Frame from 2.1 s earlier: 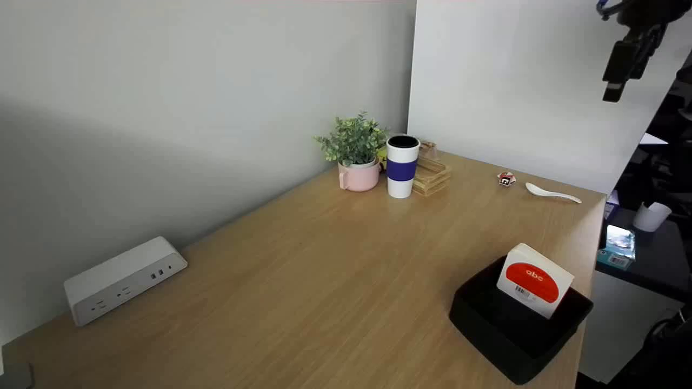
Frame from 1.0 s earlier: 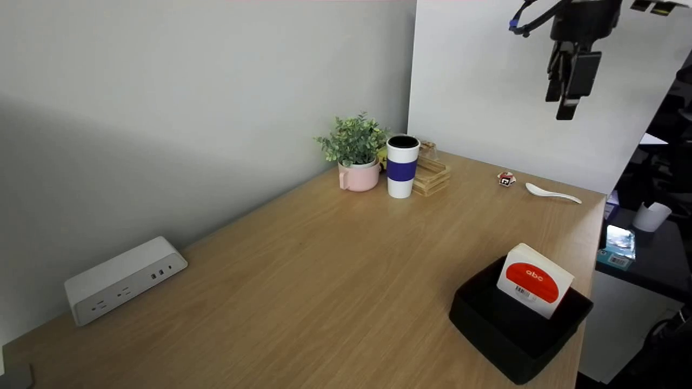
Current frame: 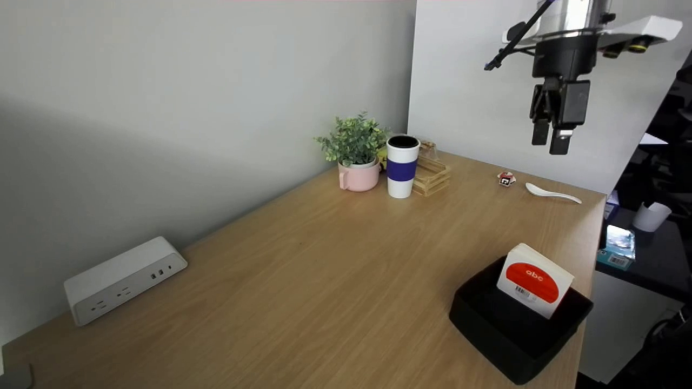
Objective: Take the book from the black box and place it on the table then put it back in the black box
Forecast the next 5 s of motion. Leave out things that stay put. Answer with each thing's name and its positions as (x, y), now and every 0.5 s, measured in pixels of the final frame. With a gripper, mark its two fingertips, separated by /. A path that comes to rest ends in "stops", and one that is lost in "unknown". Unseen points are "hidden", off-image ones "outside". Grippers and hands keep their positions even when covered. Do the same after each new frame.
gripper: (540, 148)/(557, 156) (548, 191)/(555, 193) (547, 193)/(550, 195) (527, 232)/(497, 235) (531, 247)/(483, 248) (577, 228)/(522, 232) (582, 239)/(537, 248) (585, 254)/(544, 267) (552, 258)/(513, 270) (533, 265)/(512, 273) (525, 264)/(519, 266)

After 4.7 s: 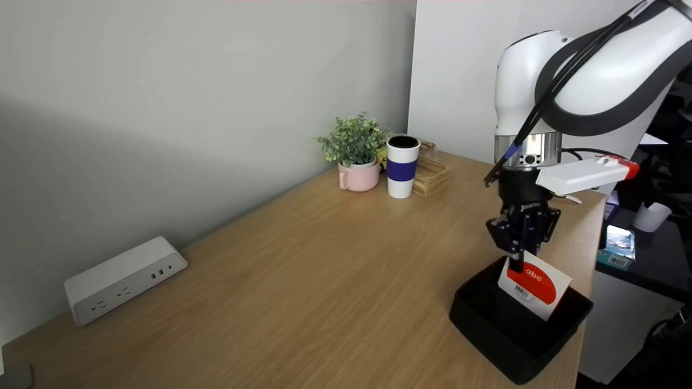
small white and red abc book: (534, 283) (536, 274) (549, 256) (573, 230) (584, 211) (600, 222) (607, 240) (588, 234) (553, 226) (533, 224) (524, 227)
gripper: (529, 267)/(517, 271) (526, 260)/(520, 261) (540, 239)/(533, 240) (570, 203)/(563, 203) (586, 175)/(578, 174) (595, 205)/(588, 205) (611, 233)/(607, 236) (567, 212)/(563, 215) (541, 204)/(537, 206) (523, 215)/(518, 217) (516, 218)/(512, 219)

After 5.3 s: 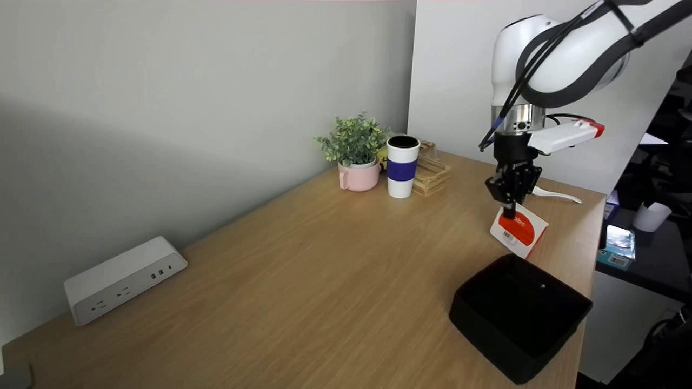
small white and red abc book: (519, 229) (514, 232) (514, 232) (514, 232) (513, 232) (513, 232) (512, 230) (512, 227) (527, 216) (544, 209) (546, 223)
gripper: (516, 217)/(511, 219) (518, 214)/(507, 219) (525, 207)/(499, 218) (524, 206)/(496, 217) (520, 211)/(491, 222) (512, 218)/(492, 225) (503, 223)/(499, 225) (505, 217)/(500, 218) (524, 196)/(518, 198) (540, 190)/(534, 191) (539, 202)/(534, 204)

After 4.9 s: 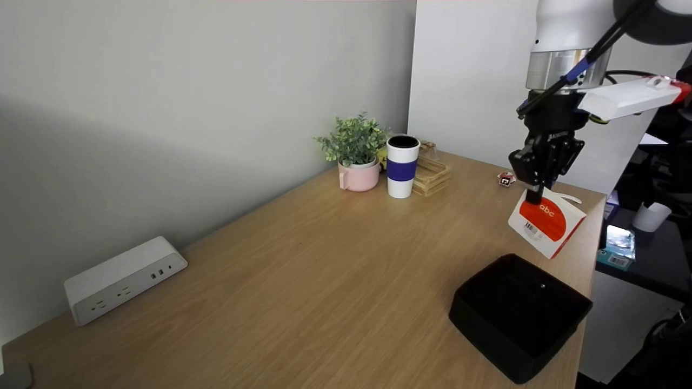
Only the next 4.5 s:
small white and red abc book: (546, 221) (545, 236) (543, 258) (541, 271) (532, 275) (525, 277) stops
gripper: (539, 200)/(534, 202) (536, 214)/(531, 216) (533, 237)/(528, 239) (532, 248)/(527, 251) (522, 253)/(518, 256) (515, 256)/(510, 258) (521, 249)/(501, 259) (532, 235)/(500, 250) (556, 222)/(520, 235) (580, 221)/(540, 232)

